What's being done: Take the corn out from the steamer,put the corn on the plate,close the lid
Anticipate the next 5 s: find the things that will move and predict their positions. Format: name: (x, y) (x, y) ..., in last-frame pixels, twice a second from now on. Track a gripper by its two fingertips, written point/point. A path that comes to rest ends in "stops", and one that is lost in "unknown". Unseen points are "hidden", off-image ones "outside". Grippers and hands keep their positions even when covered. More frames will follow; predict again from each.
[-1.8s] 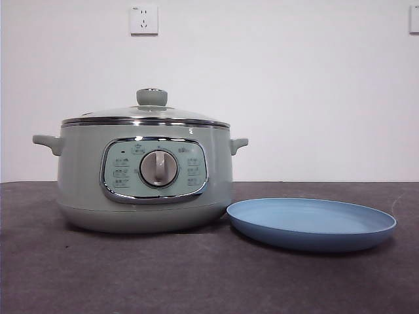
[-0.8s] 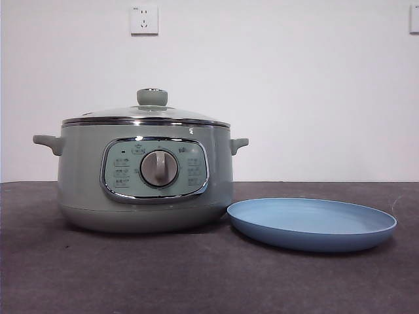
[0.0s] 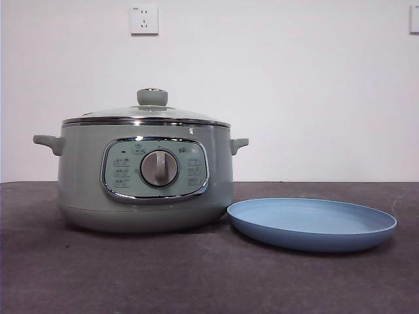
glass lid with knob: (147, 113) (147, 113) (147, 113) (147, 113) (147, 113) (147, 113) (147, 113) (146, 110) (129, 42) (100, 4) hidden
left gripper: outside outside outside (81, 18)/(83, 15) (109, 59)/(132, 49) (131, 97)/(170, 89) (135, 104)/(168, 101) (139, 100)/(163, 99) (122, 21)/(146, 19) outside outside
right gripper: outside outside outside (353, 7)/(357, 12) (351, 15)/(356, 19) (349, 20)/(355, 25) (349, 20)/(355, 25) (349, 20)/(355, 25) (349, 20)/(355, 25) (335, 5)/(340, 9) (275, 1)/(298, 22)

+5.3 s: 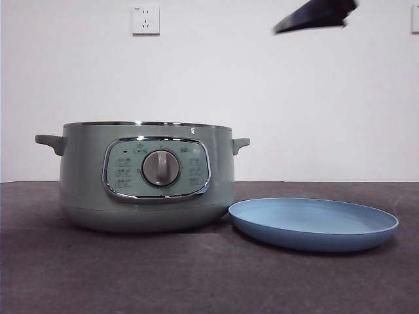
yellow corn cob: hidden hidden hidden hidden hidden hidden hidden hidden (195, 39) (279, 14) (320, 85)
right gripper: (239, 0)/(274, 31) (156, 25)/(205, 64) (114, 83)/(168, 104) (118, 142)/(171, 149) (120, 166)/(171, 169) (121, 169)/(169, 171) (127, 175)/(160, 175) (136, 147)/(162, 144) (153, 55)/(181, 50) outside (294, 94)/(325, 81)

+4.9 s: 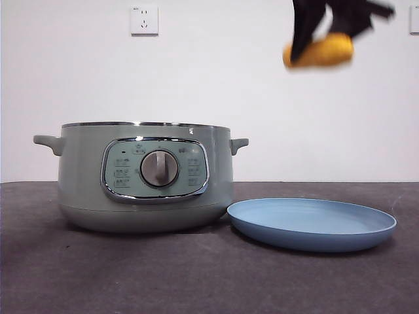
glass lid with knob: hidden hidden hidden hidden hidden hidden hidden (132, 76) (139, 104) (145, 108) (146, 112)
yellow corn cob: (318, 52) (325, 167) (317, 213) stops
left gripper: outside outside outside outside outside outside outside (125, 56)/(151, 53) (134, 89)/(158, 87) (138, 96)/(163, 95) (140, 103)/(165, 101)
right gripper: (293, 63)/(324, 48) (298, 170)/(327, 161) (293, 215)/(320, 206) (291, 216)/(321, 208) (279, 206)/(342, 214) (289, 136)/(352, 150) outside outside outside outside outside

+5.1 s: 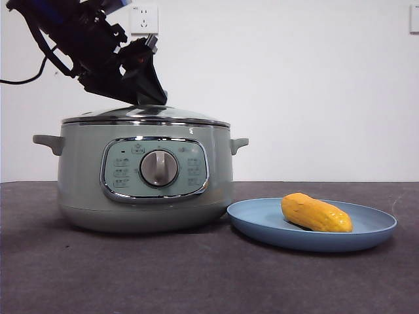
left gripper: (141, 105)/(165, 103) (141, 105)/(165, 103) (133, 94)/(163, 90) (104, 68)/(137, 57) (56, 45)/(74, 32) (62, 38)/(67, 35) (101, 29)/(106, 27) outside outside outside outside

